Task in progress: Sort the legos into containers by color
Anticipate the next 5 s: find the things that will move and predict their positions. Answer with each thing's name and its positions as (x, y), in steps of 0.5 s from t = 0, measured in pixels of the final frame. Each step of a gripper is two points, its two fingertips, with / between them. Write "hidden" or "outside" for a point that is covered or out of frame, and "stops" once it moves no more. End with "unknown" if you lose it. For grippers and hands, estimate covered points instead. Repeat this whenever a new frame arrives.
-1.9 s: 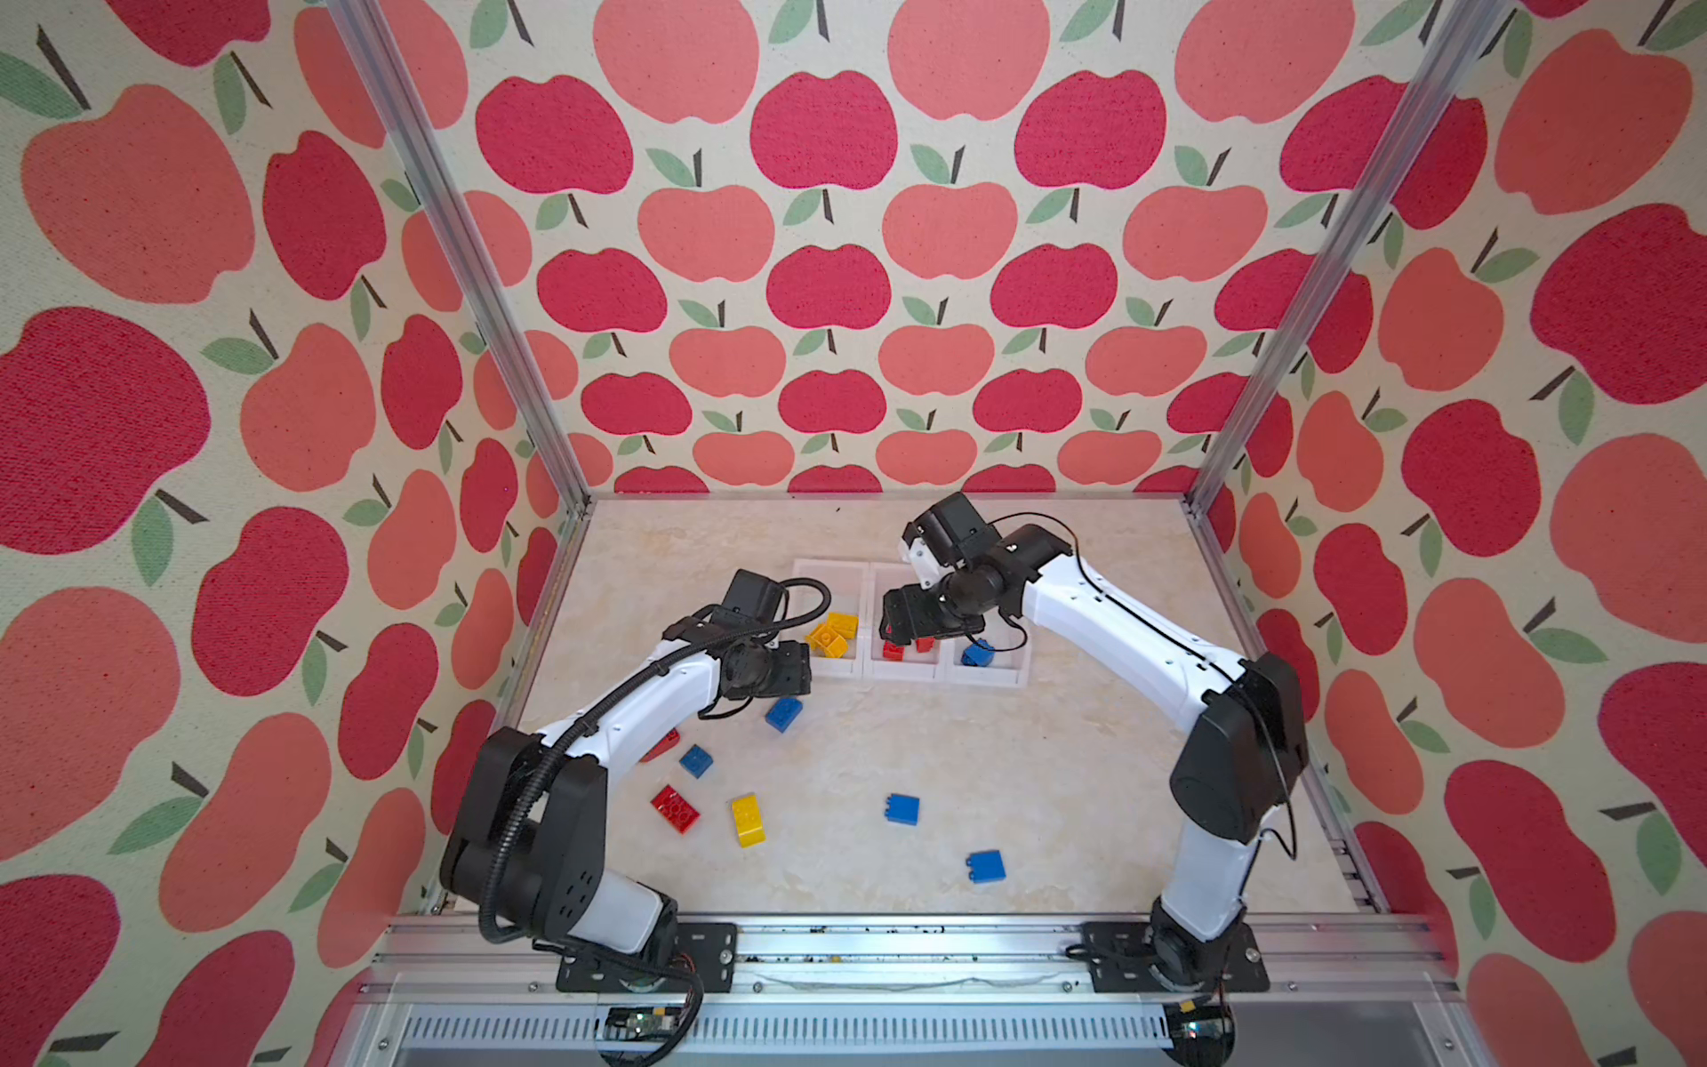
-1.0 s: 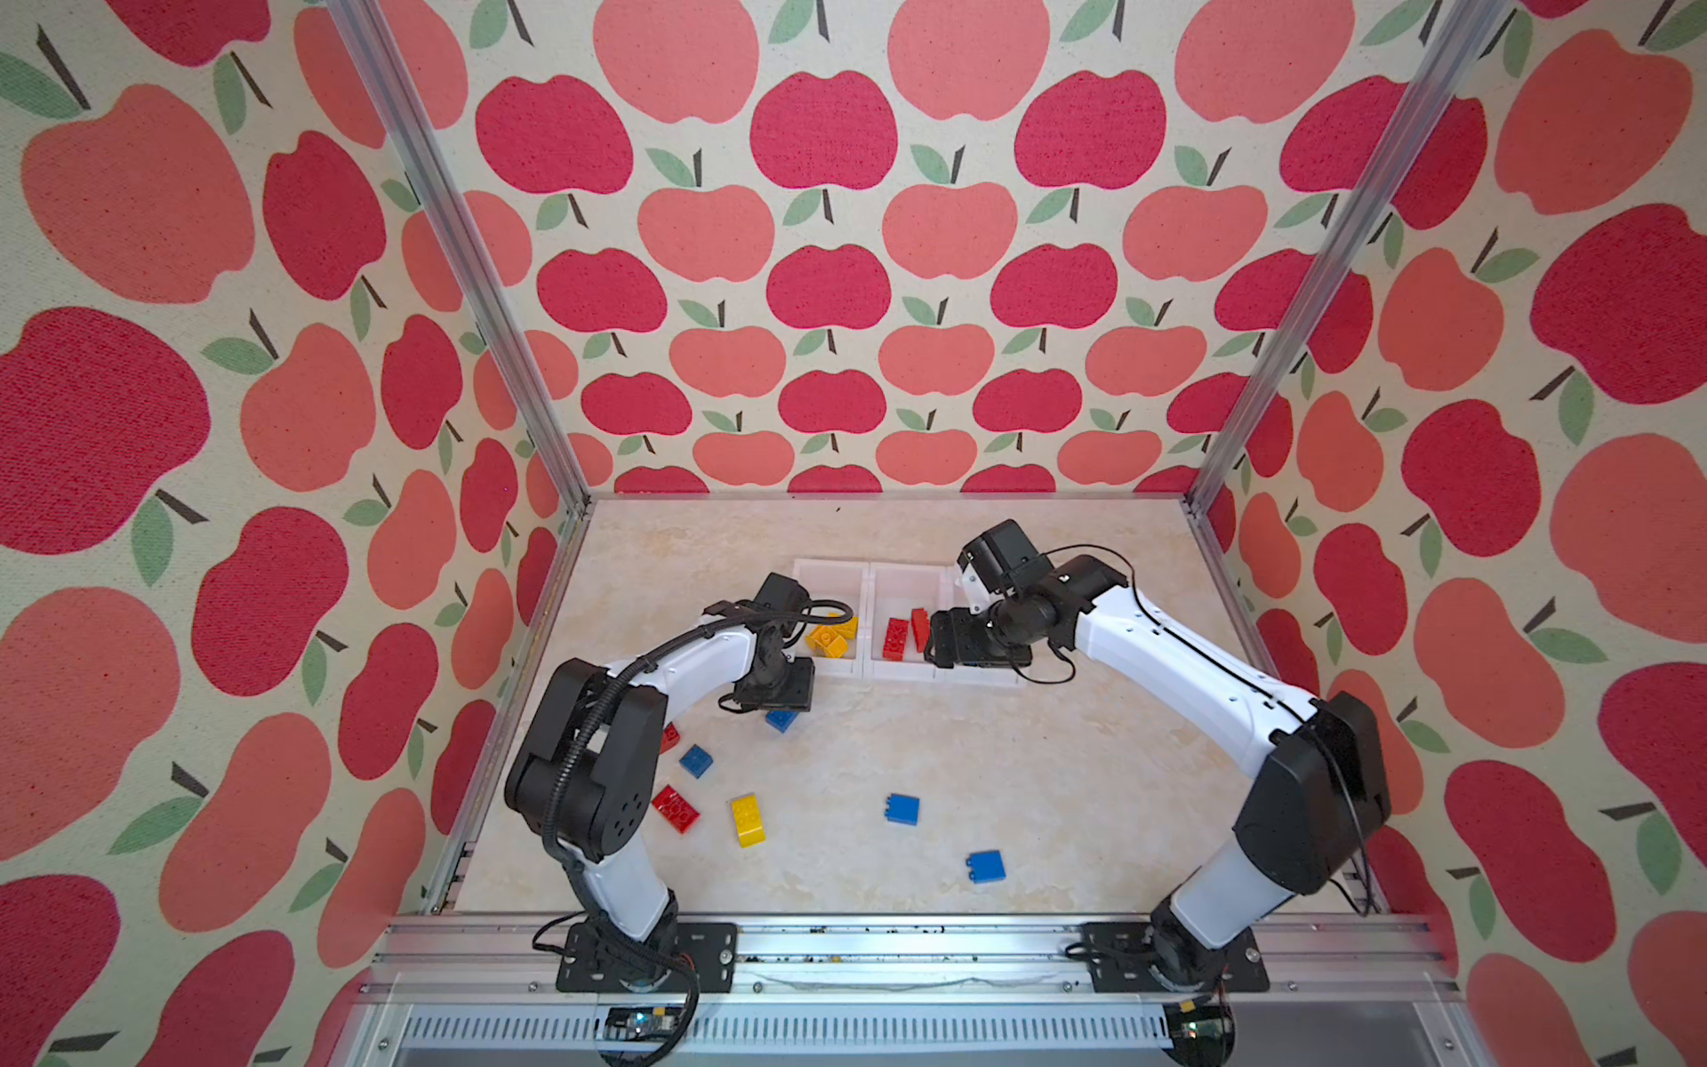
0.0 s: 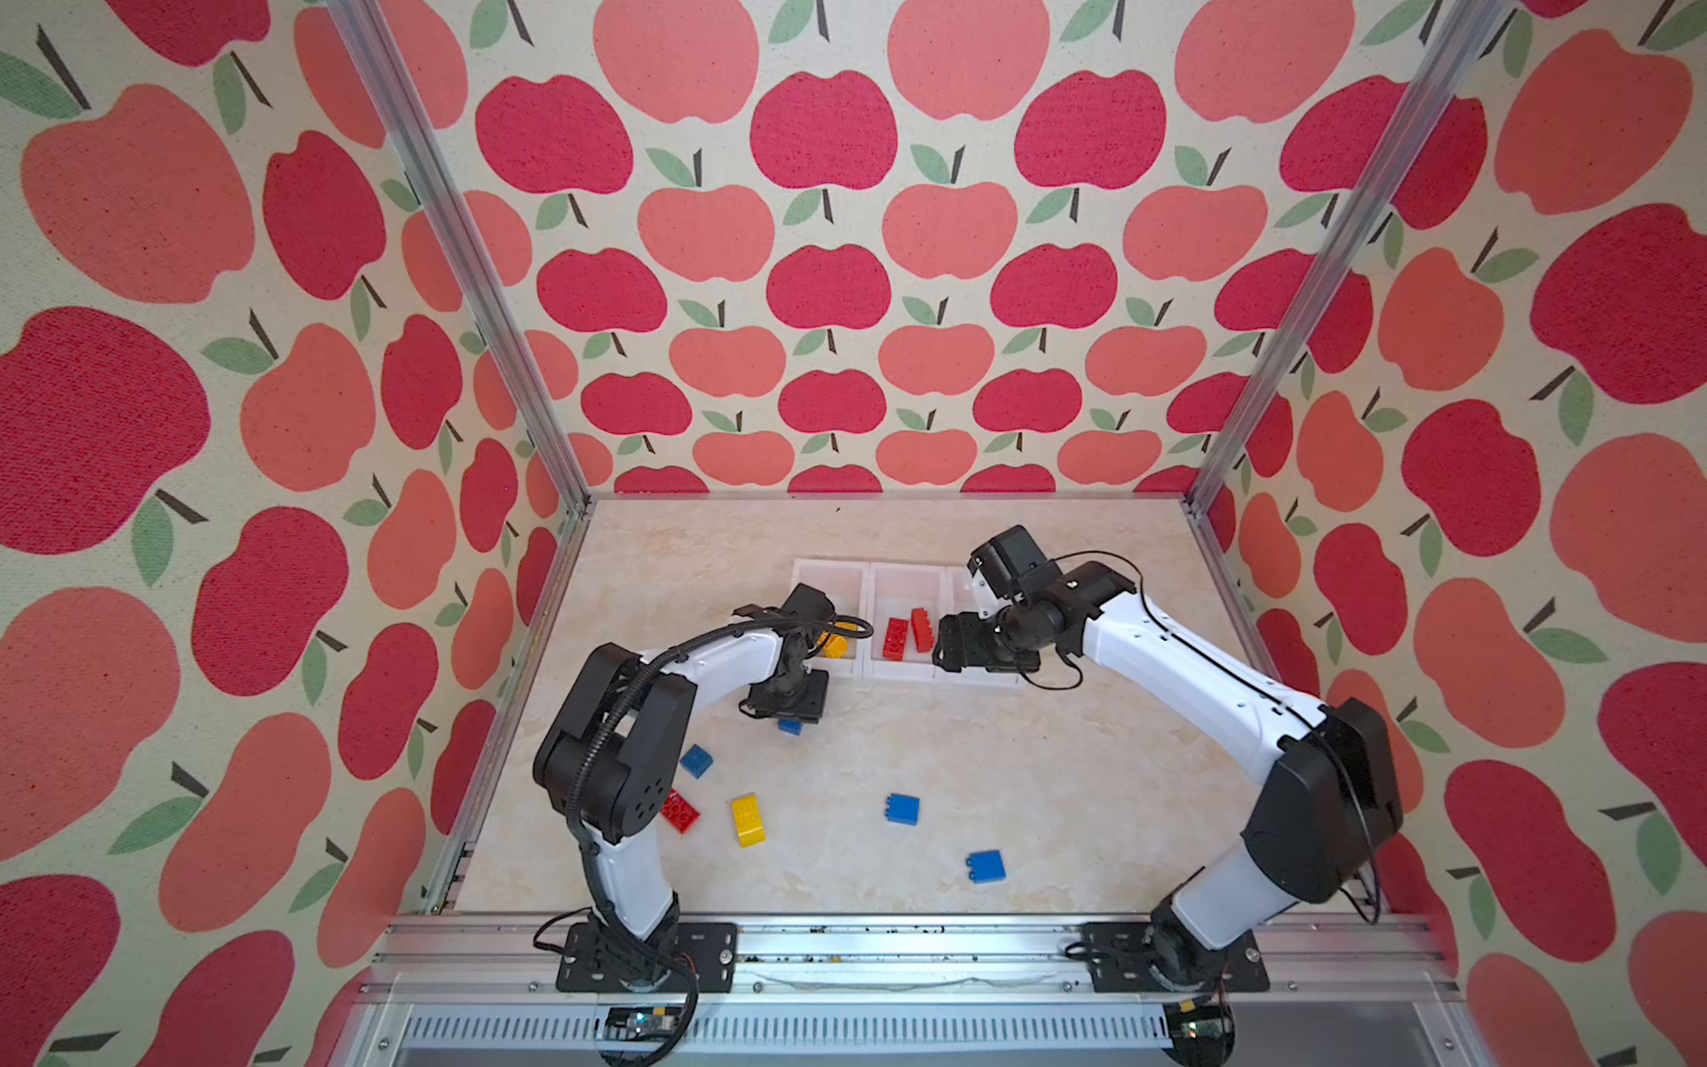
blue lego brick: (789, 720) hidden hidden hidden hidden (992, 624) hidden (982, 611) stops
left gripper: (792, 726)/(808, 707) (819, 708)/(833, 690) (869, 674)/(881, 654) (927, 647)/(937, 625) (966, 631)/(976, 610) (991, 622)/(1004, 595) (993, 624)/(1008, 592) (960, 616)/(974, 586) (920, 627)/(932, 596) (883, 643)/(896, 611) (874, 651)/(887, 619)
right gripper: (939, 632)/(942, 670) (958, 642)/(959, 679) (980, 666)/(977, 702) (998, 687)/(991, 721) (1008, 694)/(1001, 730) (1015, 696)/(1010, 734) (1018, 703)/(1013, 740) (989, 745)/(988, 782) (967, 802)/(971, 838) (952, 848)/(960, 883) (962, 840)/(969, 871)

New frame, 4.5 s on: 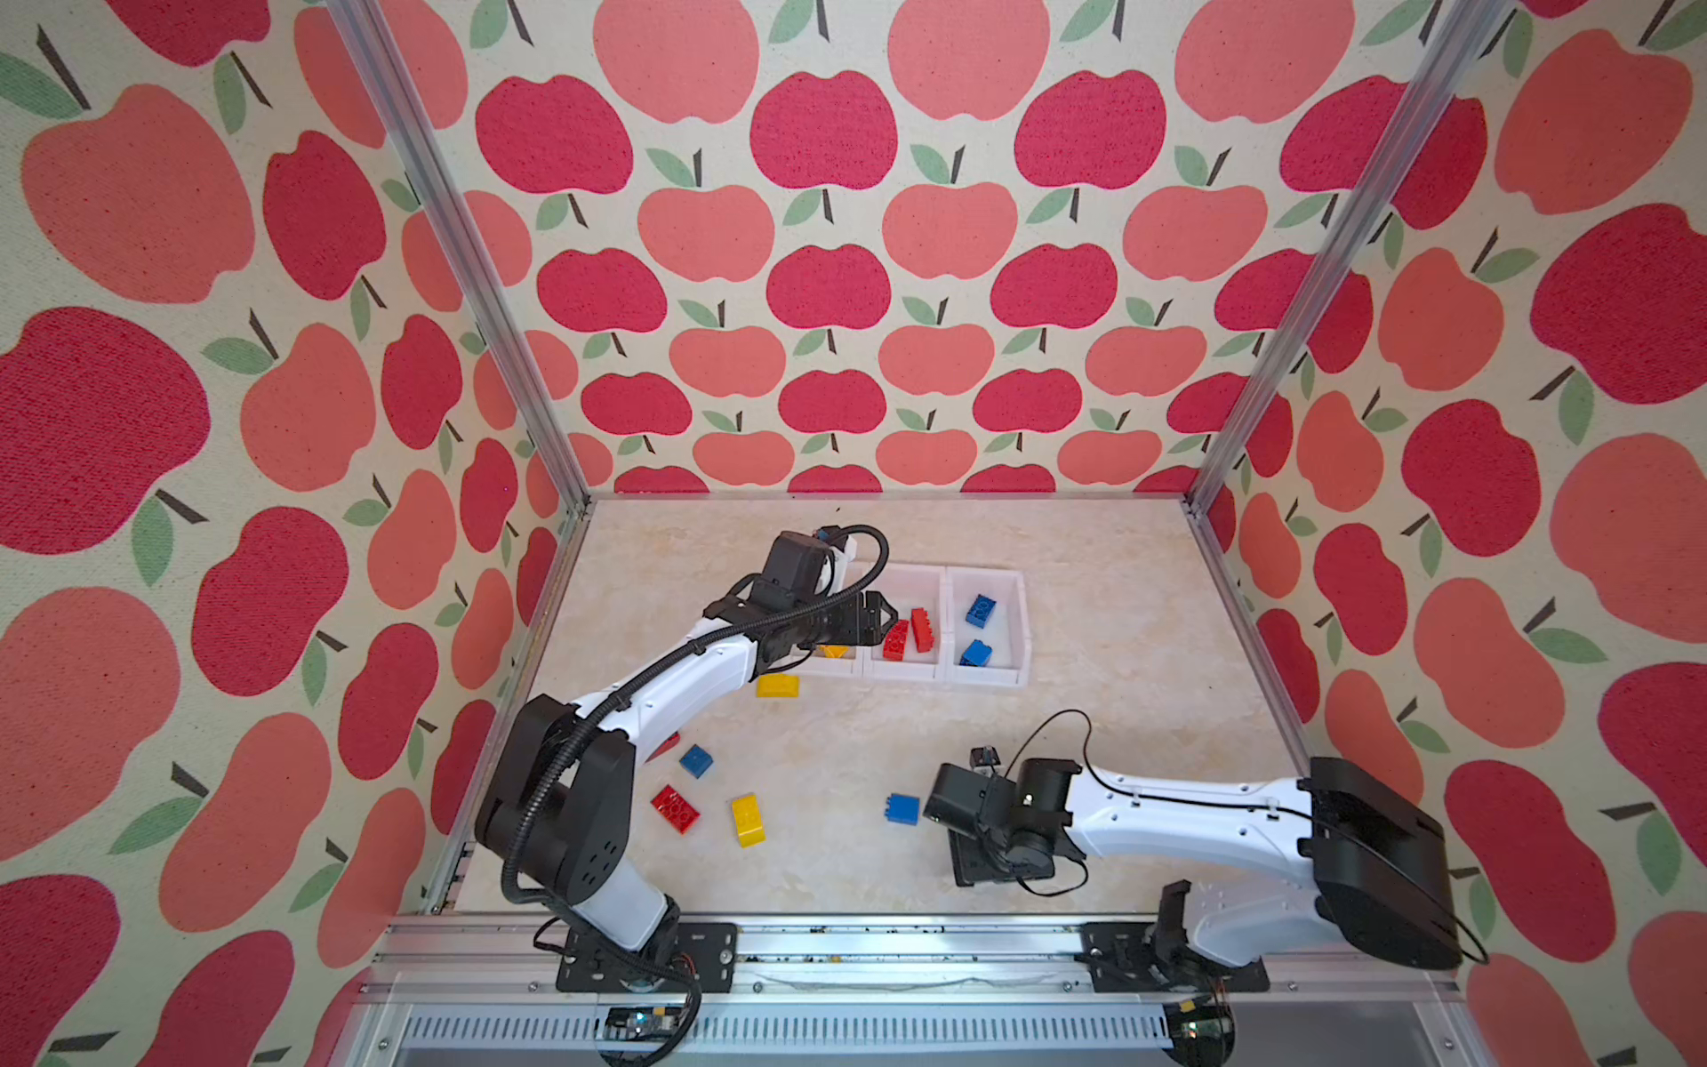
left gripper: (883, 643)/(896, 611) (874, 651)/(887, 619) (865, 658)/(878, 626) (853, 668)/(867, 636) (842, 678)/(853, 646) (833, 688)/(843, 654) (825, 692)/(834, 658) (814, 696)/(819, 662) (789, 702)/(785, 669) (744, 716)/(732, 683) (710, 755)/(732, 720)
right gripper: (952, 848)/(960, 883) (962, 840)/(969, 871) (972, 833)/(978, 858) (990, 766)/(994, 790) (988, 671)/(992, 695) (976, 616)/(980, 640) (964, 595)/(969, 624) (963, 586)/(968, 618) (961, 593)/(966, 626) (951, 620)/(956, 655) (952, 628)/(957, 663)

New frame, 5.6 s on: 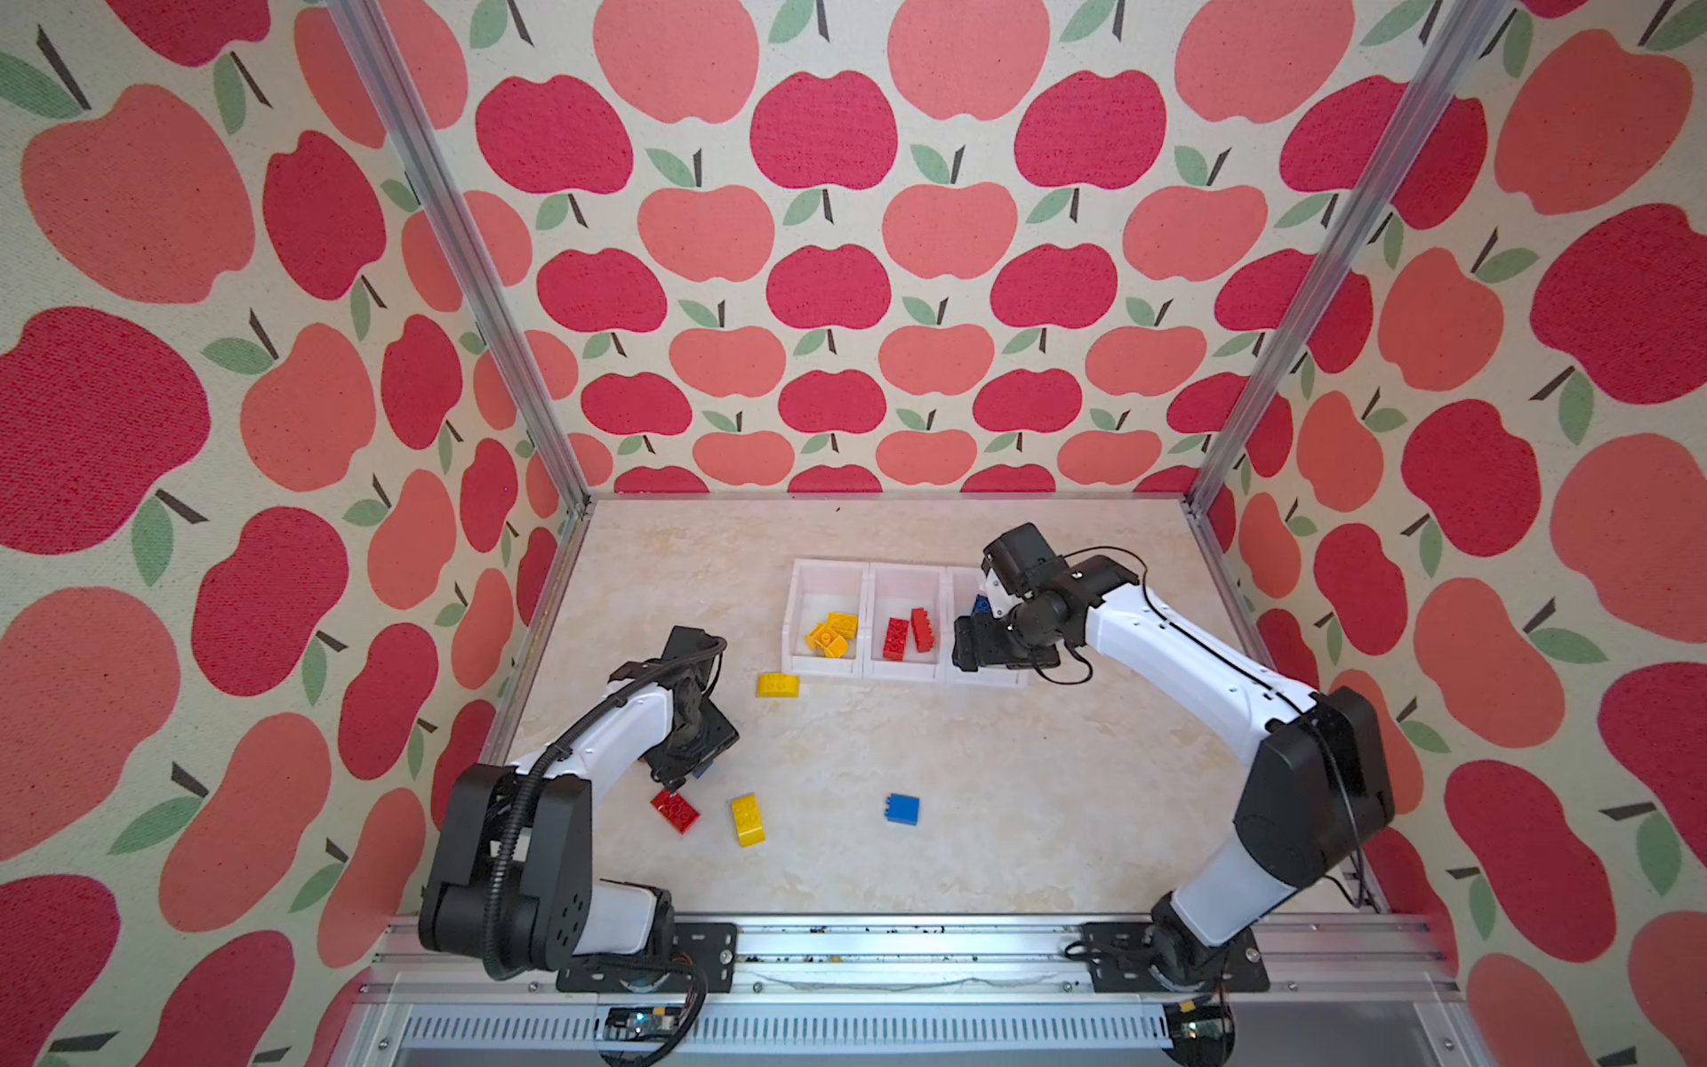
left gripper: (693, 771)/(731, 739) (705, 761)/(728, 740) (733, 736)/(752, 717) (807, 686)/(821, 667) (897, 647)/(908, 626) (954, 626)/(965, 607) (984, 618)/(995, 599) (984, 619)/(995, 592) (966, 615)/(976, 584) (908, 624)/(917, 593) (850, 642)/(855, 610)
right gripper: (955, 632)/(960, 667) (958, 636)/(962, 671) (975, 657)/(974, 694) (996, 687)/(993, 724) (1007, 698)/(1000, 735) (1013, 694)/(1005, 732) (1018, 691)/(1010, 728) (1019, 694)/(1013, 731) (1006, 702)/(1002, 739) (952, 736)/(962, 770) (899, 782)/(929, 813)

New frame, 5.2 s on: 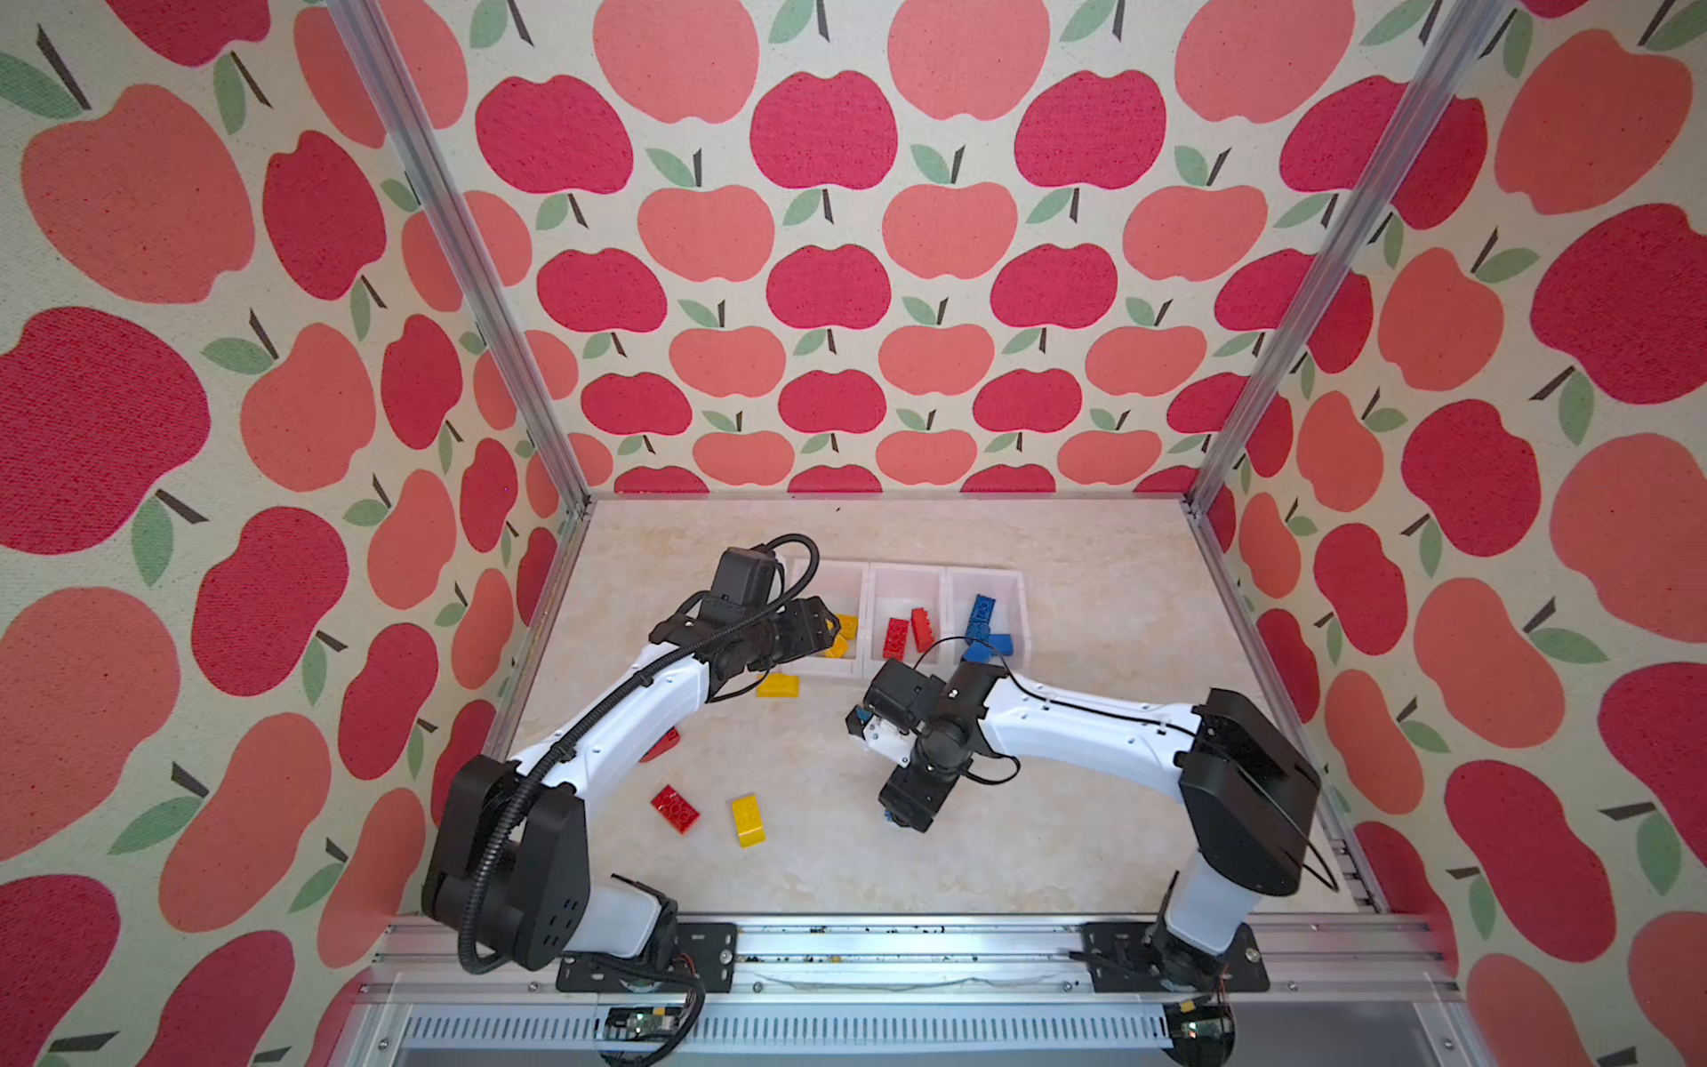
blue lego brick: (901, 808) hidden hidden hidden hidden hidden hidden hidden (963, 635) stops
left gripper: (829, 648)/(832, 616) (822, 648)/(824, 616) (817, 648)/(820, 618) (813, 648)/(816, 619) (811, 650)/(814, 619) (809, 651)/(811, 619) (806, 651)/(809, 619) (803, 651)/(806, 619) (798, 656)/(800, 624) (790, 670)/(787, 638) (775, 752)/(791, 724)
right gripper: (883, 800)/(920, 830) (878, 806)/(918, 830) (880, 806)/(916, 825) (883, 804)/(915, 820) (890, 783)/(922, 804) (933, 711)/(957, 732) (965, 632)/(981, 653) (963, 603)/(973, 624) (956, 593)/(969, 622) (960, 595)/(974, 624) (967, 612)/(980, 644)

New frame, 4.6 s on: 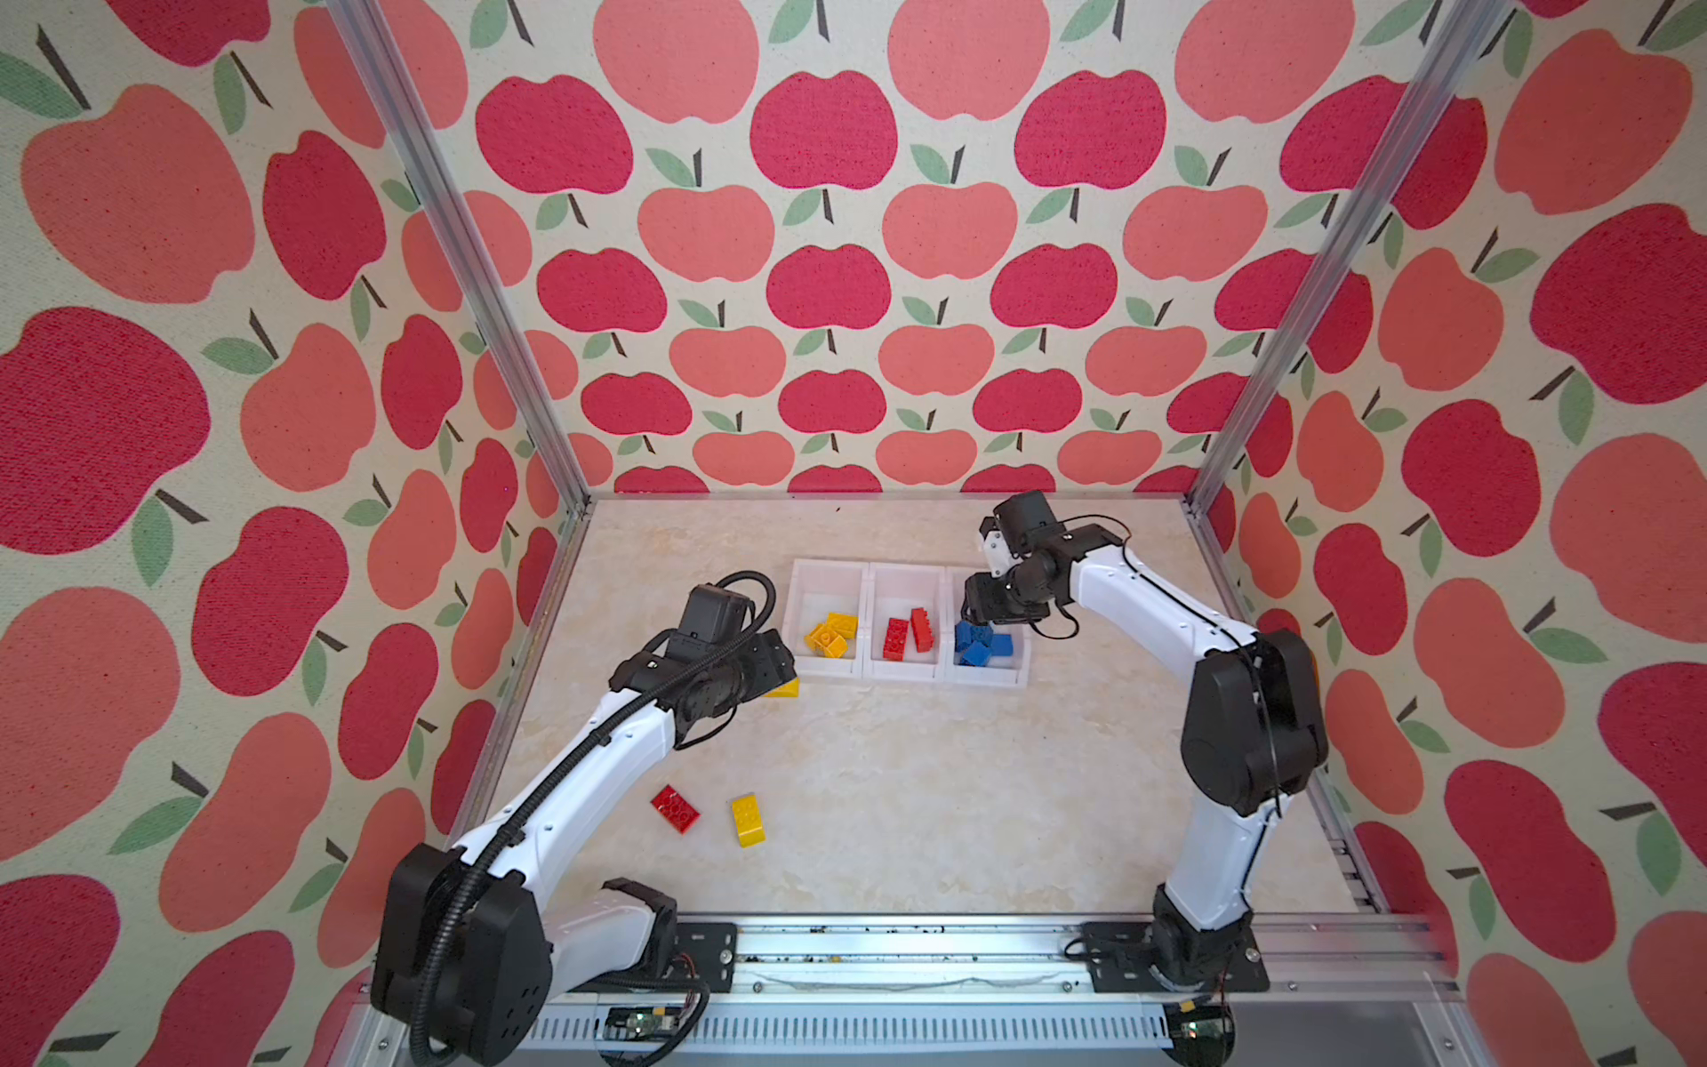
yellow lego brick: (747, 819) (747, 819) (747, 819) hidden (752, 822) hidden hidden hidden (824, 608) stops
left gripper: (792, 680)/(787, 648) (770, 770)/(792, 743) (750, 832)/(789, 807) (742, 840)/(779, 815) (754, 811)/(782, 790) (775, 742)/(798, 722) (806, 649)/(825, 634) (829, 607)/(849, 595) (823, 602)/(854, 586) (809, 616)/(843, 599) (771, 644)/(802, 630)
right gripper: (963, 598)/(976, 627) (968, 616)/(981, 649) (971, 629)/(983, 664) (971, 632)/(982, 667) (970, 634)/(980, 668) stops

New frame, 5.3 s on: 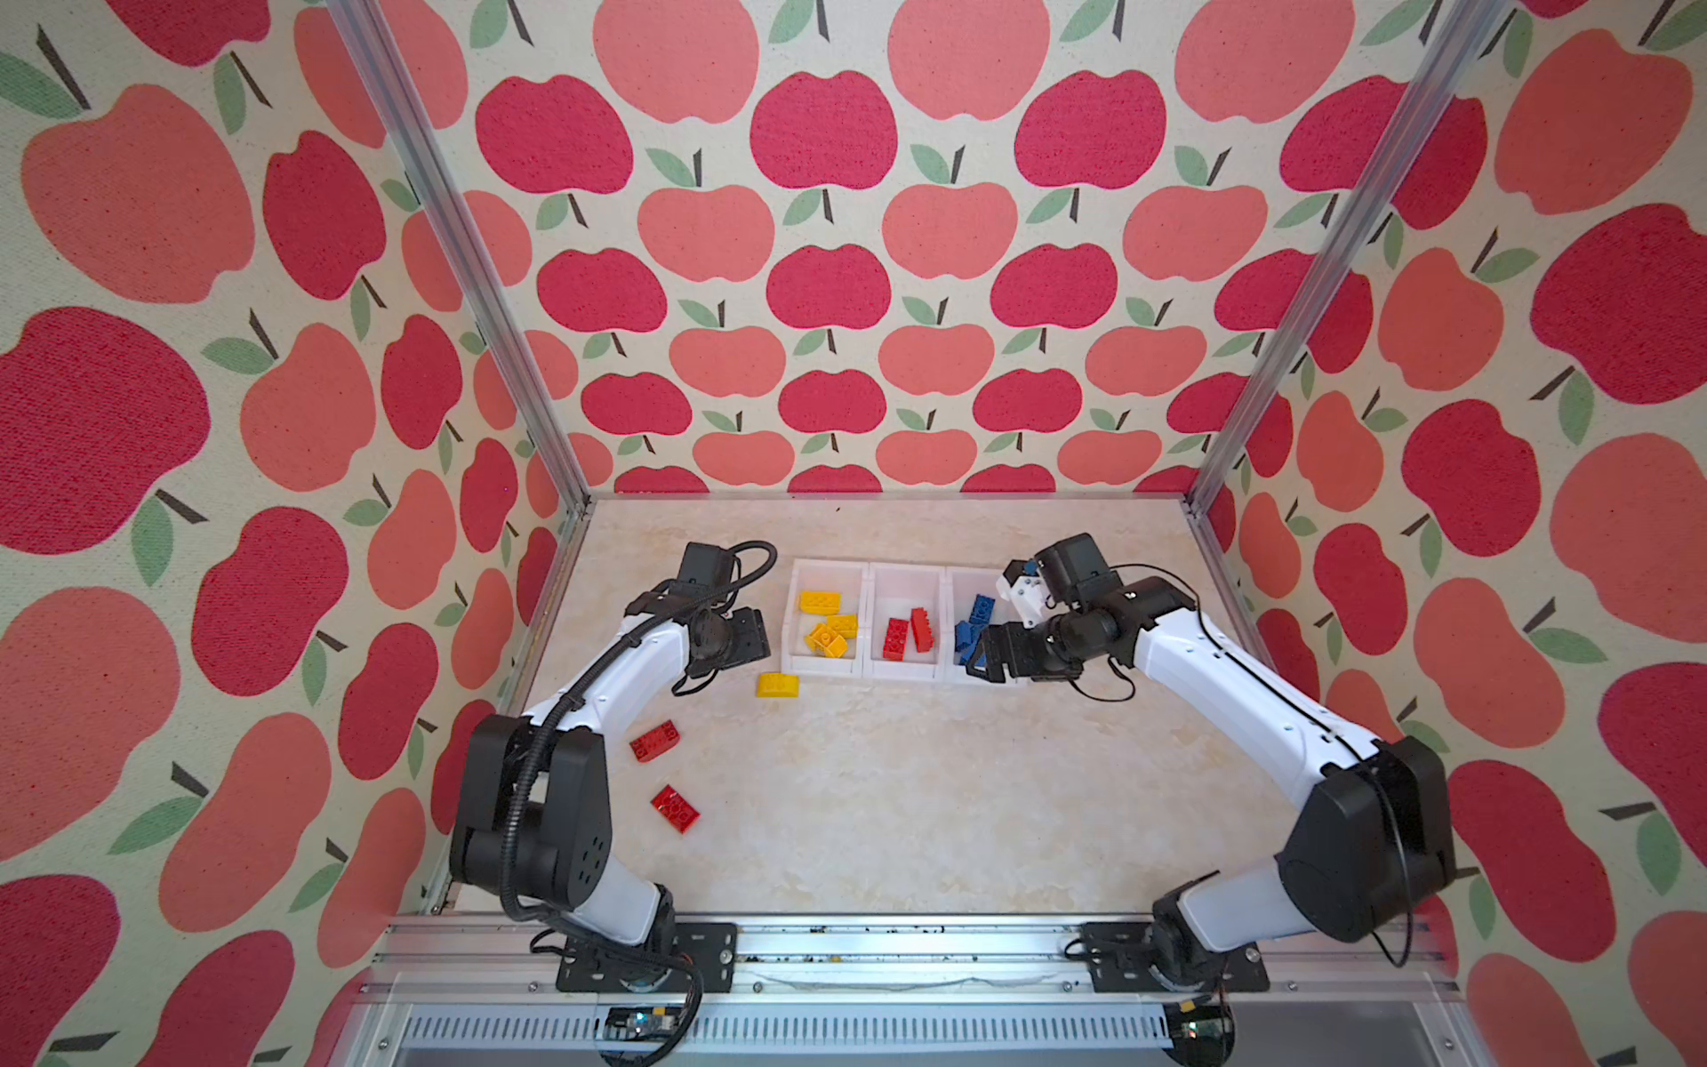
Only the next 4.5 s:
yellow lego brick: (776, 686) (776, 692) (775, 707) (774, 722) (773, 726) (773, 726) (776, 728) (776, 726) (776, 723) hidden
left gripper: (739, 664)/(768, 651) (742, 669)/(778, 655) (737, 693)/(782, 680) (732, 718)/(786, 705) (731, 734)/(793, 705) (744, 755)/(803, 704) (753, 762)/(803, 704) (763, 750)/(795, 710) (760, 744)/(795, 707) (803, 640)/(832, 614)

